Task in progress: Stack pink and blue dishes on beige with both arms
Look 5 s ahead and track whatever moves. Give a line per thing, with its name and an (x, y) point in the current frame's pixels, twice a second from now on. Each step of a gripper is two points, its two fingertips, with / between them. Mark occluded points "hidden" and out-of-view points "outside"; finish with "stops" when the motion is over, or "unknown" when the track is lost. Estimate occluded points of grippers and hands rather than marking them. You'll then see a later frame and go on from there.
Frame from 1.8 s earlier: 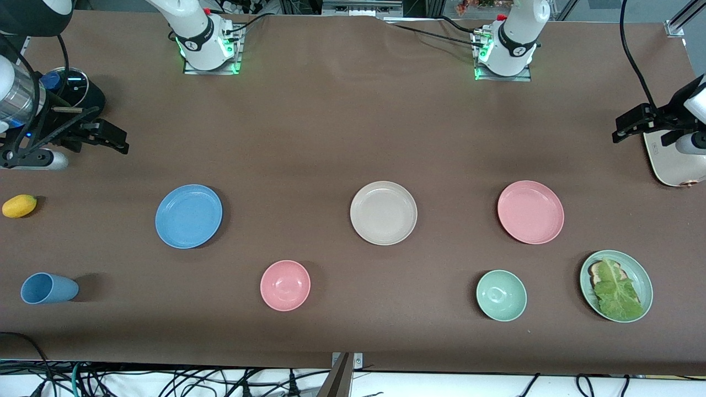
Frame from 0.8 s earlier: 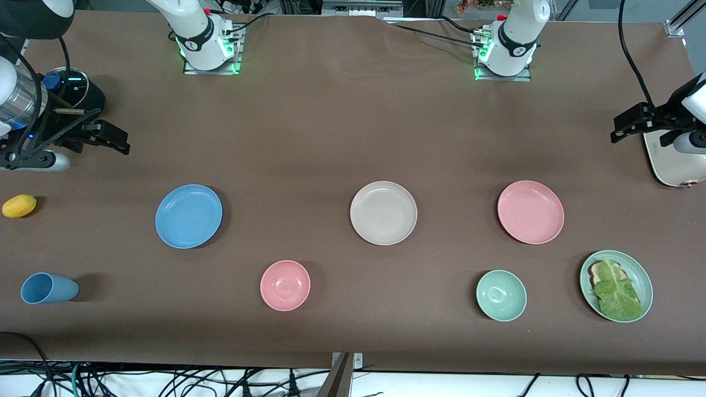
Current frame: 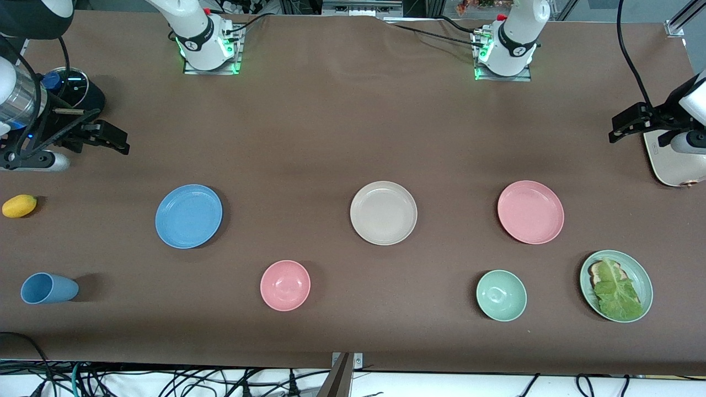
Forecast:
robot's left gripper: (612, 138)/(657, 142) (612, 138)/(657, 142) (612, 138)/(657, 142) (612, 138)/(657, 142) (611, 139)/(657, 142) (610, 139)/(655, 143) (607, 142)/(652, 146) (597, 158)/(637, 161) (581, 187)/(616, 187) (573, 211)/(604, 210) (561, 221)/(589, 219)

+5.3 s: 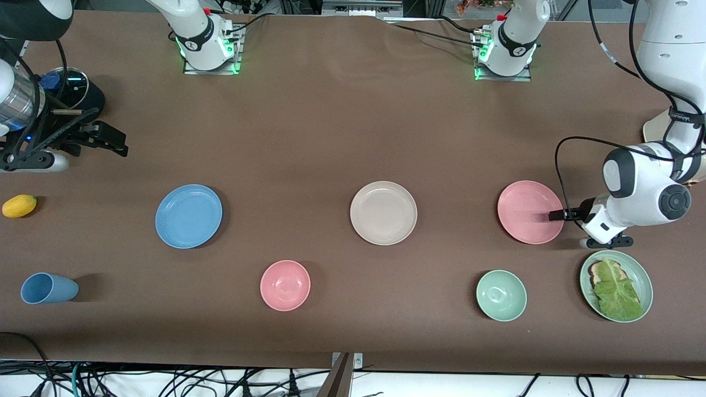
pink plate: (531, 212) (530, 213) (529, 215) (492, 211) (421, 206) (392, 210) (385, 212) stops
robot's left gripper: (551, 217)/(578, 216) (554, 215)/(565, 215) (559, 211)/(561, 211) (532, 203)/(533, 203) (453, 194)/(455, 194) (420, 203)/(422, 203) (419, 214)/(439, 209) (464, 223)/(493, 217) (516, 223)/(546, 217) (550, 211)/(584, 210) (581, 182)/(619, 179)
robot's right gripper: (81, 152)/(124, 152) (76, 154)/(119, 155) (73, 159)/(116, 161) (109, 193)/(146, 195) (136, 205)/(171, 205) (166, 212)/(197, 211) (153, 218)/(185, 215) (134, 224)/(163, 221) (146, 220)/(168, 218) (156, 217)/(160, 216) (157, 219)/(159, 219)

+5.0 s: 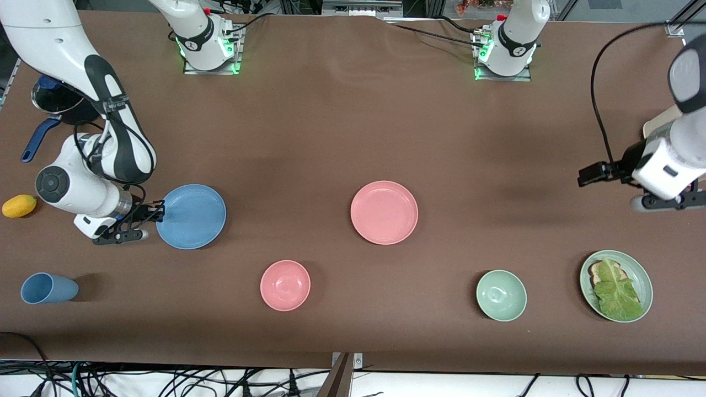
blue plate: (191, 216) (203, 219) (269, 215) (354, 212) (380, 213) stops
robot's left gripper: (580, 183)/(619, 180) (590, 153)/(632, 151) (596, 136)/(640, 135) (598, 134)/(642, 135) (597, 136)/(641, 137) (596, 139)/(639, 140) stops
robot's right gripper: (157, 219)/(160, 219) (155, 226)/(157, 225) (226, 216)/(227, 216) (326, 200)/(328, 201) (351, 201)/(353, 202) (353, 200)/(354, 200) (356, 196)/(357, 196) (357, 194)/(358, 195) (339, 194)/(358, 204) (269, 207)/(301, 217) (173, 202)/(210, 211)

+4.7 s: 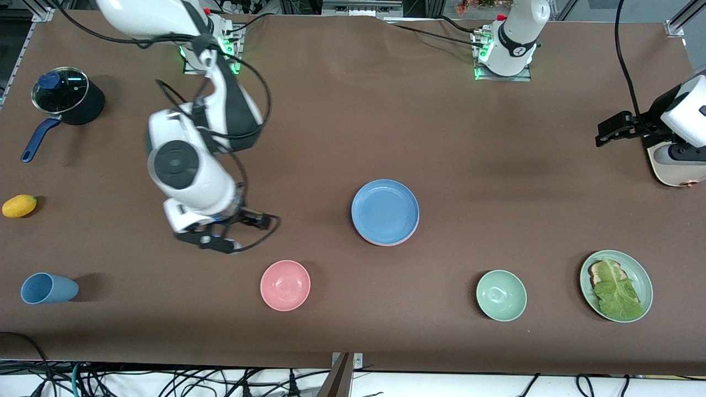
robot's right gripper: (228, 215)/(262, 225) (158, 188)/(195, 197) (122, 171)/(161, 176) (98, 153)/(140, 156) (102, 152)/(143, 154) (99, 151)/(141, 154) (94, 152)/(137, 153) (86, 151)/(130, 150) (82, 148)/(127, 146) stops

